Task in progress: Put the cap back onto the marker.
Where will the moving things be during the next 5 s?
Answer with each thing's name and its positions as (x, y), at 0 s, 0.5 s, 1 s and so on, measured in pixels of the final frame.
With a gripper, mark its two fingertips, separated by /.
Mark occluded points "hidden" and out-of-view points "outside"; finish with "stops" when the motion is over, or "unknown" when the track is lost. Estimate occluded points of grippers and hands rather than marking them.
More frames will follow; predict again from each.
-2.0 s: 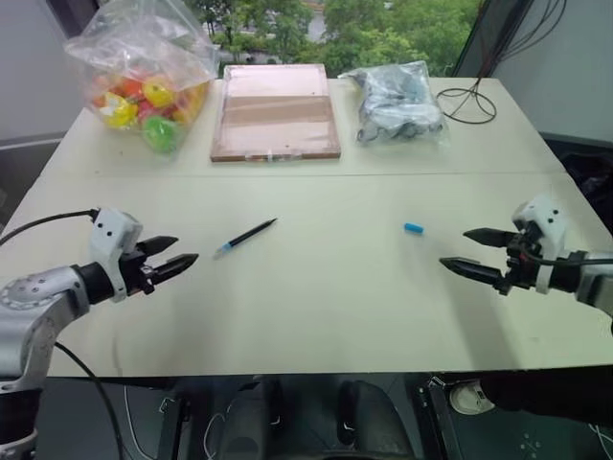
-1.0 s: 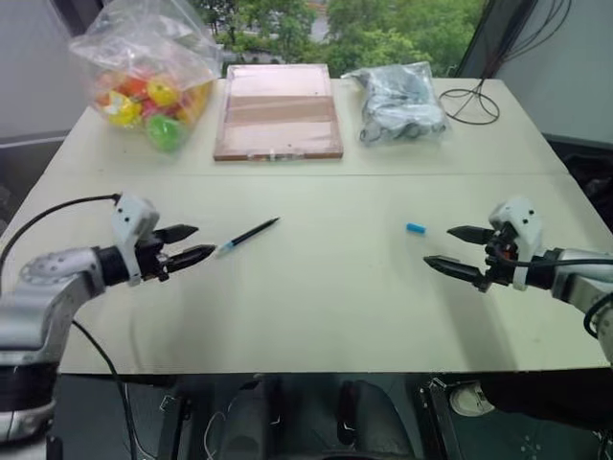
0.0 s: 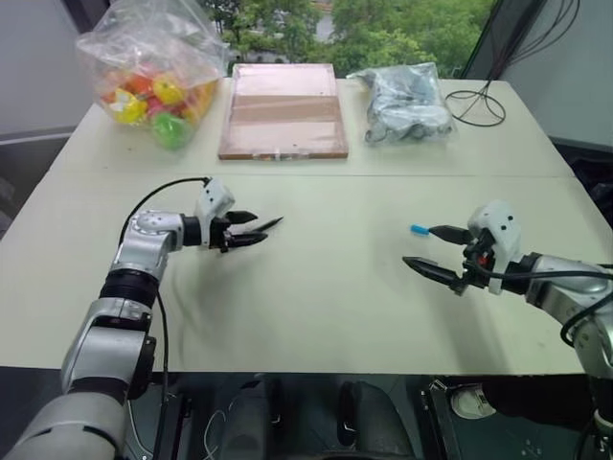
black marker: (248, 237) (248, 237) (249, 236) (257, 220) (264, 207) (257, 223) (254, 227) (253, 225) (251, 225) (263, 197) (284, 200)
blue marker cap: (416, 229) (416, 229) (416, 229) (416, 229) (416, 229) (416, 229) (415, 229) (410, 227) (408, 224) (403, 192) (388, 192)
left gripper: (259, 218)/(268, 236) (261, 219)/(270, 237) (264, 220)/(271, 232) (274, 212)/(276, 216) (284, 203)/(285, 208) (278, 219)/(279, 225) (276, 222)/(277, 228) (275, 220)/(275, 226) (273, 219)/(274, 225) (284, 192)/(284, 197) (304, 195)/(304, 200)
right gripper: (428, 230)/(402, 259) (426, 229)/(400, 256) (426, 225)/(400, 254) (431, 217)/(406, 246) (435, 213)/(416, 242) (430, 219)/(415, 245) (420, 222)/(411, 240) (415, 226)/(411, 232) (413, 224)/(409, 230) (410, 190)/(406, 197) (394, 189)/(391, 197)

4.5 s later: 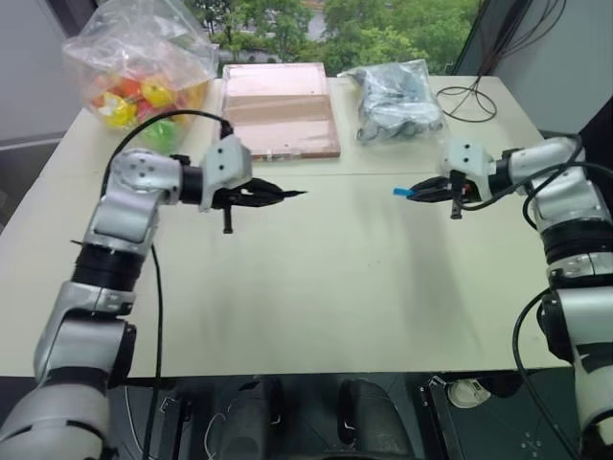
black marker: (263, 197) (284, 200) (304, 202) (313, 203) stops
blue marker cap: (403, 192) (388, 192) (372, 192) (364, 194) (363, 196) (363, 197) (363, 201) stops
left gripper: (284, 192)/(284, 197) (304, 195)/(304, 200) (324, 198)/(324, 203) (332, 199)/(332, 204) stops
right gripper: (410, 190)/(406, 197) (394, 189)/(391, 197) (378, 189)/(375, 197) (370, 190)/(368, 198) (370, 192)/(367, 201) (369, 194)/(367, 202) (369, 198)/(366, 205) stops

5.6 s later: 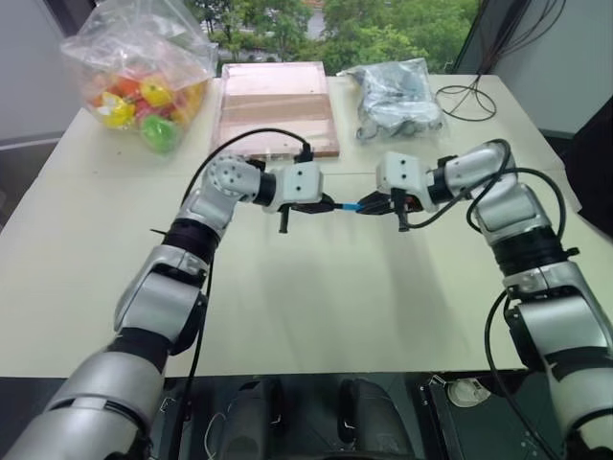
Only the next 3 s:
black marker: (315, 204) (313, 201) (313, 205) (315, 205) (310, 207) (253, 211) (212, 228)
blue marker cap: (352, 207) (350, 202) (349, 203) (351, 203) (342, 201) (276, 188) (226, 197)
left gripper: (335, 202)/(335, 208) (333, 199)/(333, 204) (332, 201)/(333, 207) (334, 201)/(334, 207) (326, 201)/(327, 206) (265, 198)/(269, 201) (218, 211)/(225, 213)
right gripper: (358, 203)/(355, 211) (355, 198)/(352, 207) (355, 199)/(352, 207) (356, 199)/(353, 208) (368, 191)/(365, 209) (414, 169)/(402, 186) (424, 154)/(406, 170)

